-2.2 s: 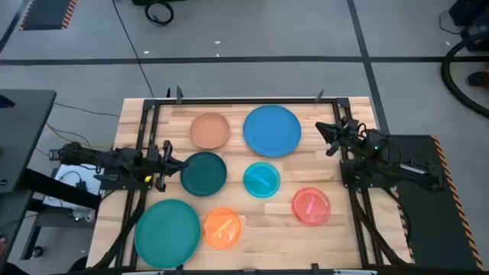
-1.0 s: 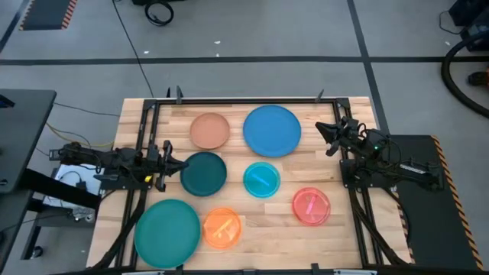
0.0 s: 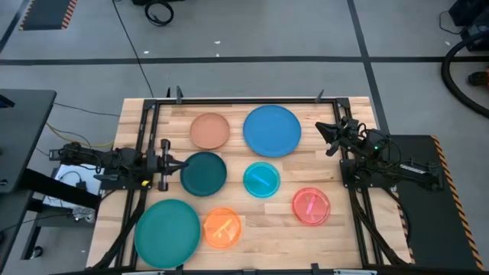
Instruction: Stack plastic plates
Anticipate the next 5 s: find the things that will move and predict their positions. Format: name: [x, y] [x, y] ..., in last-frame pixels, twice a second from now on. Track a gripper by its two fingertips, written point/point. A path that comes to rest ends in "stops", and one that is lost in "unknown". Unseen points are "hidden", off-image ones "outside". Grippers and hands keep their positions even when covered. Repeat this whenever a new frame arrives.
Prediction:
robot's left gripper: [189, 165]/[189, 165] [189, 165]/[189, 165] [189, 165]/[189, 165] [180, 155]/[180, 155] [189, 161]/[189, 164] [195, 177]/[193, 182] [189, 195]/[187, 200] [180, 208]/[178, 212] [167, 215]/[166, 219] [163, 218]/[163, 221] [164, 218]/[163, 221]
robot's right gripper: [315, 124]/[316, 123] [316, 123]/[316, 122] [316, 124]/[316, 123] [304, 137]/[304, 135] [290, 151]/[290, 149] [276, 162]/[276, 161] [260, 179]/[260, 177] [236, 199]/[236, 198] [219, 218]/[219, 216] [202, 235]/[202, 233] [191, 248]/[191, 246]

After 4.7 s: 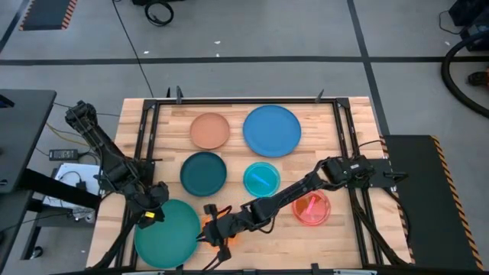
large teal plate: [167, 234] [167, 234] [167, 234] [167, 234] [167, 233] [167, 233] [167, 226] [166, 215] [174, 206] [185, 197] [195, 189]
robot's left gripper: [163, 218]/[163, 221] [164, 218]/[164, 221] [165, 217]/[165, 220] [167, 215]/[167, 219] [168, 214]/[168, 218] [168, 214]/[168, 218] [170, 218]/[170, 222] [172, 222]/[171, 225] [173, 225]/[171, 228] [179, 218]/[177, 222] [185, 185]/[185, 190]
robot's right gripper: [197, 242]/[196, 240] [190, 250]/[189, 248] [197, 242]/[196, 240] [205, 243]/[199, 237] [203, 236]/[197, 232] [201, 224]/[196, 222] [202, 222]/[199, 221] [199, 217]/[199, 217] [197, 222]/[196, 222] [202, 219]/[201, 219] [219, 207]/[218, 206]

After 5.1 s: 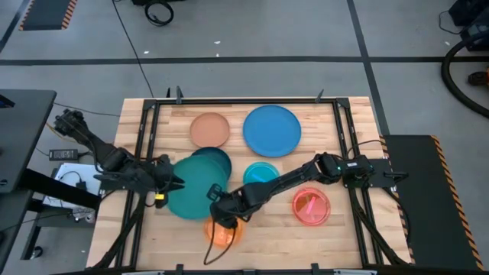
large teal plate: [197, 187] [205, 168] [218, 147] [229, 135] [235, 128] [250, 122] [263, 122] [271, 127] stops
robot's left gripper: [185, 182]/[185, 186] [186, 173]/[186, 177] [187, 169]/[189, 173] [192, 162]/[194, 166] [200, 168]/[200, 172] [199, 168]/[200, 172] [199, 168]/[200, 172] [199, 168]/[200, 172] [199, 165]/[200, 170] [195, 165]/[196, 172] [183, 178]/[184, 185]
robot's right gripper: [222, 202]/[221, 202] [228, 185]/[227, 184] [239, 167]/[238, 167] [240, 158]/[240, 158] [243, 154]/[242, 153] [250, 147]/[250, 146] [253, 143]/[253, 143] [258, 149]/[259, 148] [256, 152]/[258, 147] [238, 145]/[240, 137] [225, 166]/[224, 158]

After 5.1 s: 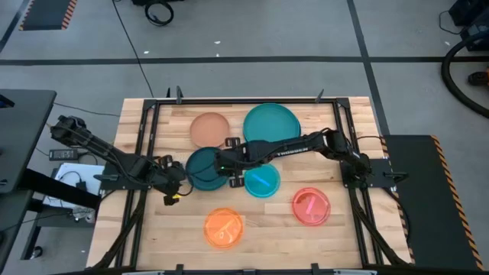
dark teal plate: [209, 168] [209, 168] [209, 168] [209, 168] [209, 168] [208, 168] [210, 163] [211, 163] [211, 163] [217, 152] [228, 134]
robot's left gripper: [180, 178]/[182, 185] [179, 179]/[180, 186] [182, 176]/[184, 183] [184, 172]/[185, 179] [187, 171]/[188, 178] [190, 176]/[191, 183] [195, 181]/[196, 188] [195, 184]/[196, 190] [195, 182]/[196, 189] [200, 178]/[200, 186] [201, 175]/[201, 183]
robot's right gripper: [228, 167]/[227, 159] [233, 168]/[231, 160] [232, 175]/[227, 168] [223, 188]/[218, 181] [222, 191]/[217, 184] [228, 182]/[224, 177] [227, 177]/[226, 175] [226, 176]/[226, 176] [226, 180]/[225, 180] [228, 169]/[227, 168] [237, 154]/[237, 153]

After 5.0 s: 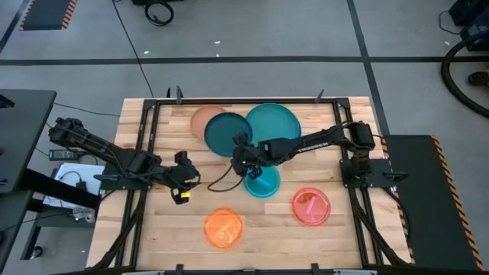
dark teal plate: [228, 134] [254, 126] [267, 128] [268, 128] stops
robot's left gripper: [201, 175]/[201, 183] [201, 160]/[203, 167] [205, 158]/[206, 166] [213, 163]/[213, 171] [221, 172]/[220, 180] [219, 176]/[217, 184] [216, 182]/[215, 189] [210, 186]/[210, 194] [207, 188]/[207, 195] [206, 189]/[206, 196] [201, 195]/[201, 202]
robot's right gripper: [237, 154]/[237, 153] [254, 144]/[254, 143] [262, 139]/[262, 139] [266, 143]/[266, 142] [264, 143]/[265, 142] [261, 147]/[263, 144] [259, 148]/[262, 141] [247, 140]/[249, 131] [234, 141]/[236, 132] [230, 144]/[230, 136] [220, 147]/[220, 138]

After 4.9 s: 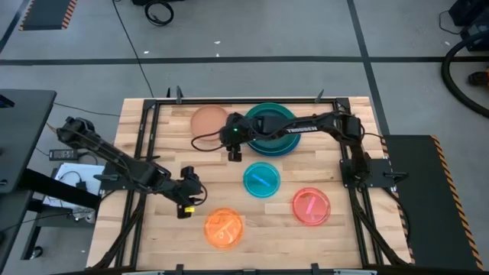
dusty pink plate: [210, 123] [210, 123] [210, 123] [210, 123] [218, 122] [221, 121] [222, 121] [234, 117] [245, 115] [257, 114] [269, 116]
robot's left gripper: [203, 193]/[202, 200] [198, 200]/[198, 207] [197, 199]/[197, 207] [196, 203]/[195, 210] [196, 205]/[195, 212] [196, 205]/[195, 212] [195, 207]/[194, 214] [196, 204]/[196, 212] [199, 197]/[198, 204] stops
robot's right gripper: [221, 146]/[221, 138] [214, 149]/[213, 141] [211, 145]/[211, 137] [218, 141]/[219, 134] [222, 141]/[222, 137] [221, 144]/[221, 143] [221, 142]/[221, 141] [228, 137]/[228, 137] [237, 135]/[237, 135] [247, 133]/[247, 133] [258, 135]/[258, 134]

